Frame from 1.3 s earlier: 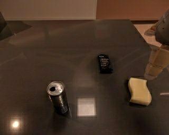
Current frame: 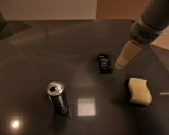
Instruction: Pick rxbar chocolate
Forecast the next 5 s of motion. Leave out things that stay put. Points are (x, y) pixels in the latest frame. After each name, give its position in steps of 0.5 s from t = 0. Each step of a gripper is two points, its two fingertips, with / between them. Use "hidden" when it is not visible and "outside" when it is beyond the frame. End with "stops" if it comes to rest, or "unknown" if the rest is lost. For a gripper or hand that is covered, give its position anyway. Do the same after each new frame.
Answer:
black chocolate RXBAR: (105, 64) (105, 64) (105, 64) (105, 64) (105, 64) (105, 64) (105, 63) (106, 64) (107, 61) (106, 54) (106, 47)
robot gripper: (118, 67)/(133, 36) (106, 67)/(126, 43) (98, 67)/(124, 52) (96, 69)/(123, 56) (96, 70)/(121, 60) (98, 70)/(116, 62) (102, 69)/(111, 64) (105, 69)/(110, 63) (106, 66)/(111, 61) (106, 59)/(111, 54) (106, 52)/(111, 47)

